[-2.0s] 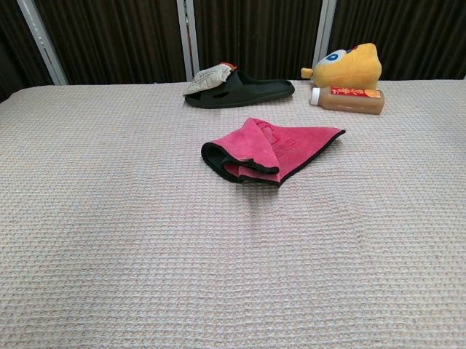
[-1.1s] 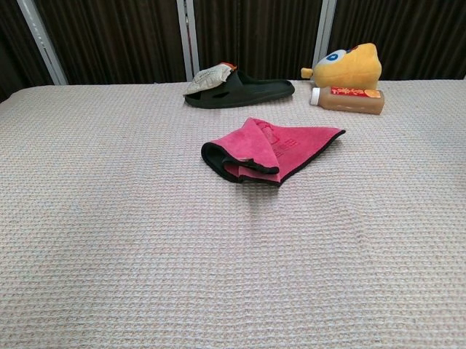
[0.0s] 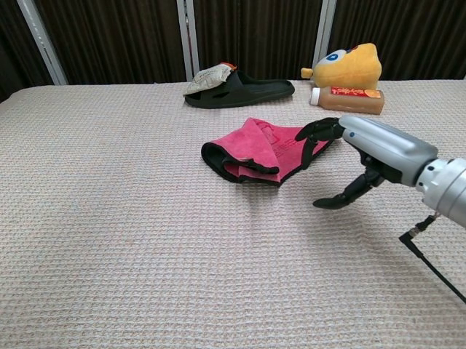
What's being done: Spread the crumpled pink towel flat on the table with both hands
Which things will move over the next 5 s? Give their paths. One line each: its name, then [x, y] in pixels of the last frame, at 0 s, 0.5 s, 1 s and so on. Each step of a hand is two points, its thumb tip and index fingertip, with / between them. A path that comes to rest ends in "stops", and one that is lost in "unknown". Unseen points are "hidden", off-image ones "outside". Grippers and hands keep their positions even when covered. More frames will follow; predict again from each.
pink towel: [265, 151] [265, 151] [265, 151] [265, 151] [264, 148] [262, 130] [268, 104] [274, 81] [264, 80] stops
right robot hand: [314, 204]/[304, 169] [279, 190]/[275, 162] [262, 177]/[259, 167] [257, 168]/[256, 165] [260, 113]/[259, 110] [256, 23]/[256, 20] outside outside outside outside outside

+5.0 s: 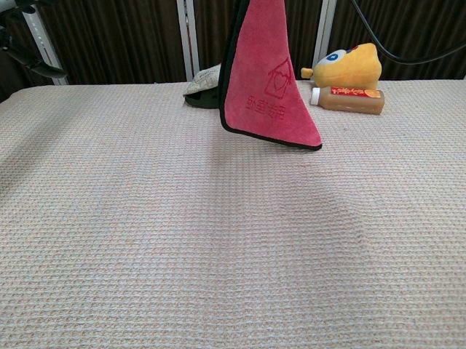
pink towel: [264, 80] [267, 80] [268, 80] [269, 80] [276, 80] [281, 80] [278, 80] [272, 80] [272, 80] [275, 78] [278, 78]
left robot hand: [66, 74]/[55, 1] [132, 76]/[119, 16] [182, 91]/[169, 35] [217, 97]/[202, 44] [241, 104]/[227, 49] [253, 111]/[237, 55] [251, 116]/[235, 58] [246, 117]/[232, 63] [244, 114]/[234, 66] [246, 108]/[237, 68] [249, 107]/[240, 77]

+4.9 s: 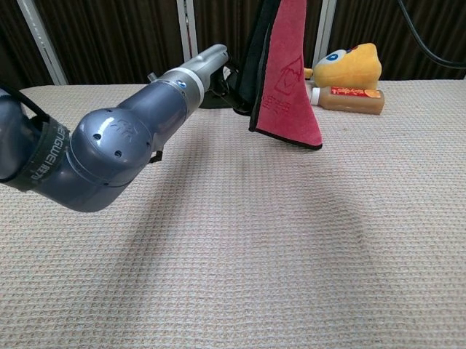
pink towel: [278, 78] [277, 76] [273, 70] [270, 58] [272, 51] [272, 48] [272, 49] [275, 61] [275, 81] [273, 100] [273, 116]
left robot hand: [250, 108]/[240, 76] [246, 100]/[239, 78] [235, 89]/[226, 68] [221, 58]/[212, 35] [206, 28]/[198, 9] [203, 2]/[197, 0] [205, 7]/[198, 0] [212, 21]/[203, 4] [212, 40]/[203, 17] [199, 72]/[190, 48] [186, 101]/[176, 77]
right robot hand: outside outside outside outside outside outside outside outside [360, 1]/[358, 0] [364, 27]/[363, 24] [368, 66]/[368, 62]

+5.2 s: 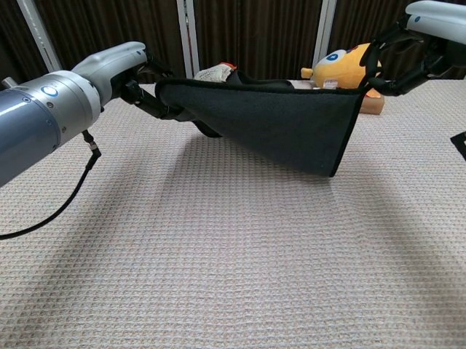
pink towel: [273, 122] [274, 137] [273, 147] [268, 155] [263, 160] [260, 166] [255, 173] [251, 181] [250, 186] [251, 189] [252, 194]
left robot hand: [182, 110]/[172, 86] [189, 124]/[179, 100] [191, 139]/[183, 117] [187, 152]/[180, 129] [181, 160]/[175, 138] [176, 169]/[171, 146] [171, 183]/[165, 160] [165, 200]/[160, 177] [165, 212]/[159, 189] [168, 224]/[162, 200] [170, 234]/[165, 209]
right robot hand: [370, 81]/[369, 76] [369, 98]/[368, 94] [370, 109]/[370, 105] [368, 122]/[367, 117] [367, 132]/[366, 128] [370, 144]/[369, 139] [373, 162]/[372, 157] [378, 181]/[377, 176] [382, 195]/[381, 190] [387, 206]/[386, 200] [392, 212]/[389, 207]

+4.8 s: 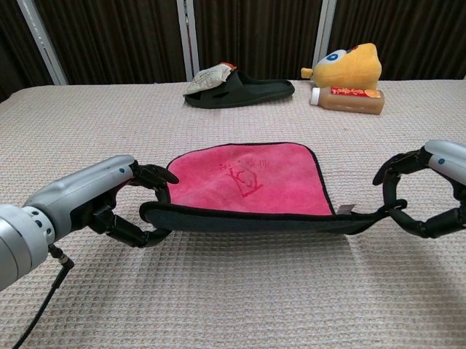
pink towel: [251, 191] [252, 202] [253, 216] [253, 216] [253, 216] [253, 216] [253, 216] [253, 216] [246, 218] [240, 220] [240, 220]
left robot hand: [170, 230]/[165, 205] [171, 243]/[170, 215] [162, 255]/[179, 210] [127, 228]/[152, 164] [112, 188]/[148, 148] [122, 176]/[159, 160] [146, 170]/[179, 154] [153, 187]/[188, 172] [144, 188]/[179, 174] [141, 191]/[175, 168] [148, 201]/[186, 145]
right robot hand: [390, 211]/[390, 206] [396, 216]/[385, 201] [409, 213]/[381, 162] [431, 166]/[407, 107] [439, 92]/[429, 40] [446, 49]/[448, 5] [449, 51]/[453, 7] outside outside [447, 66]/[455, 19] [446, 67]/[455, 20]

